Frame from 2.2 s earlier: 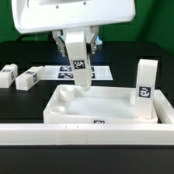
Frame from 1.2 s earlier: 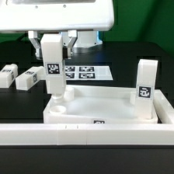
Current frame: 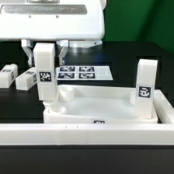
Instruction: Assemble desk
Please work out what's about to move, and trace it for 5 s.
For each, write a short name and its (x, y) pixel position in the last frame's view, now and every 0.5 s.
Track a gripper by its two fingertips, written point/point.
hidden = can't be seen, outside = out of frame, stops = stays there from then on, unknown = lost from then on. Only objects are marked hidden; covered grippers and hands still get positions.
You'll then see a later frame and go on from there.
white desk leg: (46, 73) (50, 74) (57, 78) (57, 82) stops
gripper: (38, 67)/(55, 67) (43, 68)/(60, 68) (49, 70)/(66, 70) (50, 75)/(66, 75) (49, 75)/(66, 75) (43, 75)/(72, 76) (35, 65)/(73, 66) (36, 63)/(74, 62) (41, 68)/(78, 64) (34, 71)/(72, 68) (41, 73)/(72, 71)

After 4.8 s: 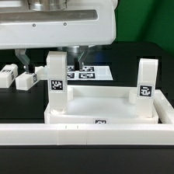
white desk leg: (57, 82) (57, 83) (58, 83) (62, 83) (64, 83) stops
white desk top: (101, 106) (101, 106) (103, 106) (107, 106) (108, 106) stops
white desk leg: (147, 88) (147, 88) (149, 88) (154, 87) (156, 87) stops
gripper: (36, 72)/(74, 70) (48, 72)/(65, 71) (48, 72)/(65, 72) (56, 71)/(69, 74) (57, 70)/(66, 75) (60, 70)/(67, 76) (53, 69)/(78, 78) (48, 72)/(83, 76) (45, 75)/(83, 73) (53, 76)/(75, 74) (55, 75)/(72, 75)

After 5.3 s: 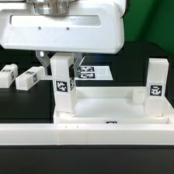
gripper: (55, 75)/(71, 76) (56, 74)/(67, 78) (58, 73)/(64, 79) (57, 72)/(69, 81) (50, 73)/(78, 80) (47, 75)/(83, 76) (44, 78)/(82, 74) (54, 78)/(73, 75) (54, 77)/(71, 77) (56, 76)/(70, 79) (58, 76)/(66, 80)

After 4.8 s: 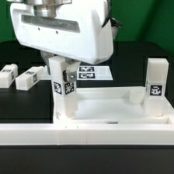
gripper: (57, 76)/(68, 80) (60, 76)/(65, 81) (60, 75)/(65, 81) (52, 74)/(73, 83) (47, 77)/(82, 80) (42, 80)/(81, 77) (52, 79)/(69, 77) (52, 79)/(69, 78) (55, 78)/(69, 81) (58, 77)/(66, 82) (59, 76)/(68, 83)

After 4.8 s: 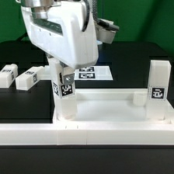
white desk leg: (158, 90) (158, 90) (158, 90) (157, 90) (156, 91) stops
gripper: (60, 77)/(66, 82) (53, 74)/(76, 83) (47, 77)/(81, 80) (43, 77)/(81, 75) (44, 80)/(75, 76) (51, 79)/(68, 77) (53, 79)/(68, 79) (56, 78)/(68, 81) (58, 78)/(68, 82) (49, 78)/(80, 82) (45, 81)/(82, 80)

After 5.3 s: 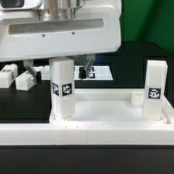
white desk leg: (63, 88) (61, 89) (59, 89) (60, 89) (61, 90) (63, 90) (63, 89) (63, 89) (63, 90) (61, 90) (59, 90)
white desk leg: (155, 90) (153, 90) (151, 91) (152, 91) (155, 91) (156, 91) (156, 91) (156, 91) (155, 91) (154, 90) (152, 90)
gripper: (42, 83)/(79, 78) (42, 84)/(72, 77) (50, 82)/(66, 79) (52, 81)/(69, 81) (57, 80)/(70, 83) (53, 78)/(76, 85) (47, 80)/(81, 83) (41, 81)/(79, 78) (41, 84)/(74, 77) (50, 83)/(66, 80) (51, 82)/(68, 82)

